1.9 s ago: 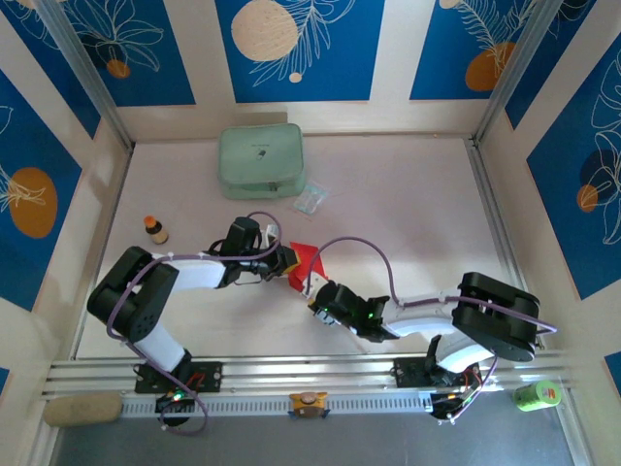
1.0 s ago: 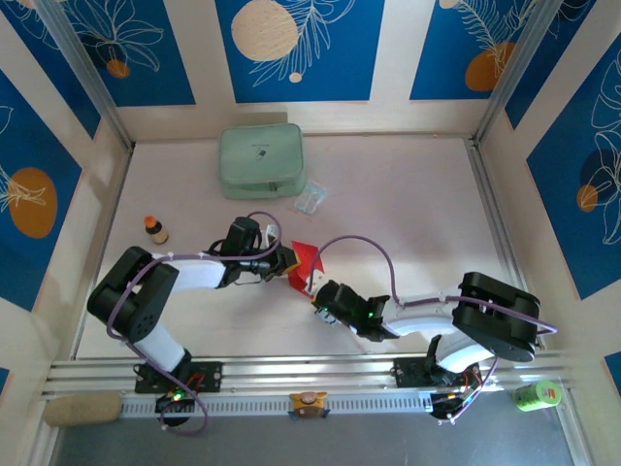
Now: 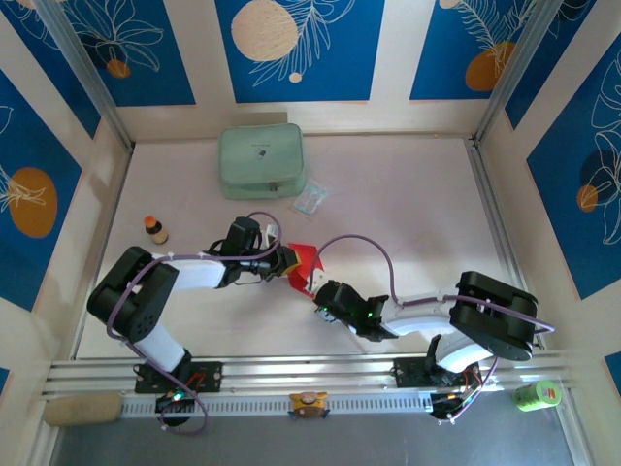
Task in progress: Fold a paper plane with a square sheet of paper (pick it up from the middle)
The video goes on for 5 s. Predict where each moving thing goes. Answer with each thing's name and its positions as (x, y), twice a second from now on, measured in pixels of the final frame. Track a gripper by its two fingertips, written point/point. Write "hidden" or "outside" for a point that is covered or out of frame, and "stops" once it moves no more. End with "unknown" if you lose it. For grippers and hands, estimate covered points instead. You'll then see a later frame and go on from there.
robot's left gripper: (299, 264)/(301, 262) (299, 264)/(301, 262) (299, 264)/(300, 263) (299, 264)/(300, 263) (295, 264)/(301, 258) (290, 261)/(297, 254) (290, 260)/(297, 254) (304, 272)/(308, 268) (308, 276)/(309, 275) (308, 277)/(308, 277) (305, 276)/(312, 271)

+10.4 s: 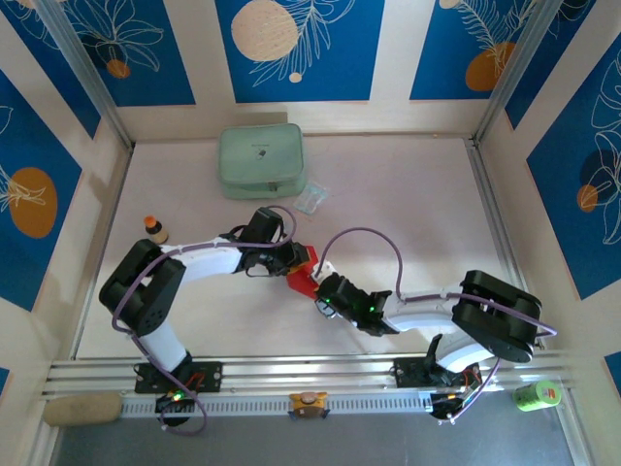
robot's left gripper: (302, 265)/(308, 261) (304, 263)/(304, 263) (304, 263)/(304, 262) (304, 263)/(304, 263) (298, 265)/(308, 259) (292, 256)/(302, 250) (300, 262)/(302, 260) (302, 273)/(303, 272) (302, 277)/(303, 276) (302, 276)/(303, 276) (304, 271)/(307, 270)

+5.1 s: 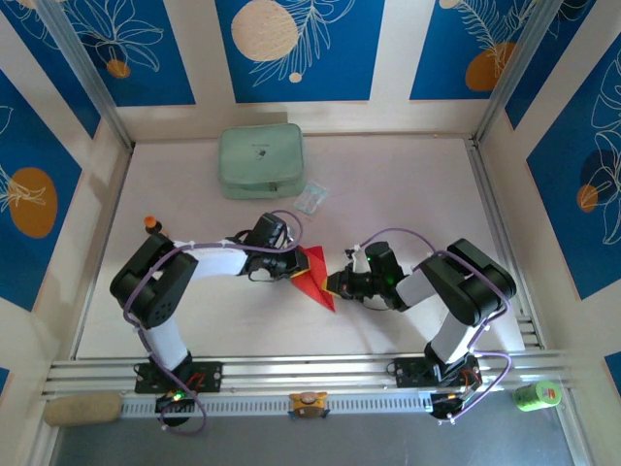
robot's left gripper: (306, 270)/(309, 269) (313, 266)/(315, 265) (317, 263)/(319, 262) (316, 266)/(319, 265) (315, 269)/(318, 268) stops
robot's right gripper: (323, 285)/(324, 286) (324, 285)/(324, 285) (324, 285)/(325, 285) (325, 285)/(325, 285) (324, 285)/(325, 285) (325, 283)/(328, 286) (324, 289)/(330, 292) (328, 293)/(330, 294) (330, 296)/(333, 297) (332, 299)/(335, 300) (337, 304)/(337, 305)

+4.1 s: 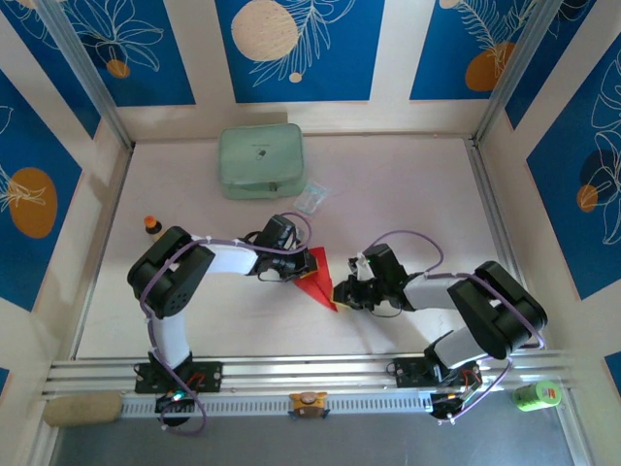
robot's right gripper: (332, 298)/(334, 299) (333, 300)/(336, 301) (336, 304)/(338, 305) (338, 309)/(338, 310) (340, 313)/(341, 313) (337, 295)/(338, 295) (319, 289)/(320, 289) (324, 296)/(324, 296) (334, 306)/(334, 306) (333, 300)/(333, 300) (330, 308)/(330, 308)

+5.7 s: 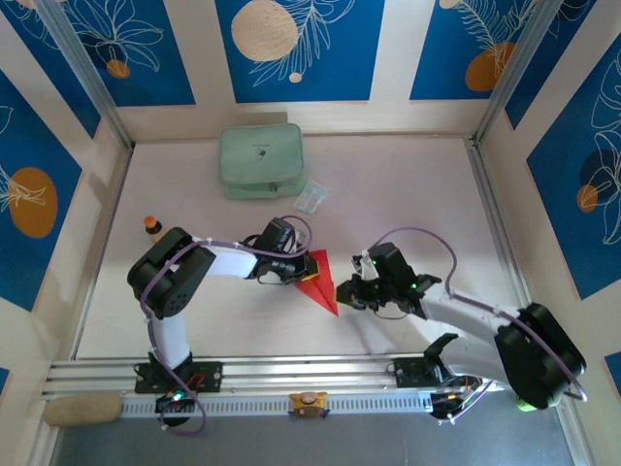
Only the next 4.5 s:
robot's left gripper: (316, 273)/(318, 272) (316, 273)/(318, 272) (316, 273)/(318, 273) (316, 273)/(318, 273) (316, 273)/(318, 272) (323, 273)/(324, 273) (321, 280)/(322, 279) (315, 268)/(316, 267) (308, 258)/(310, 257) (298, 249)/(300, 248)
robot's right gripper: (335, 297)/(336, 298) (320, 288)/(321, 288) (326, 293)/(327, 293) (317, 284)/(318, 285) (324, 292)/(325, 292) stops

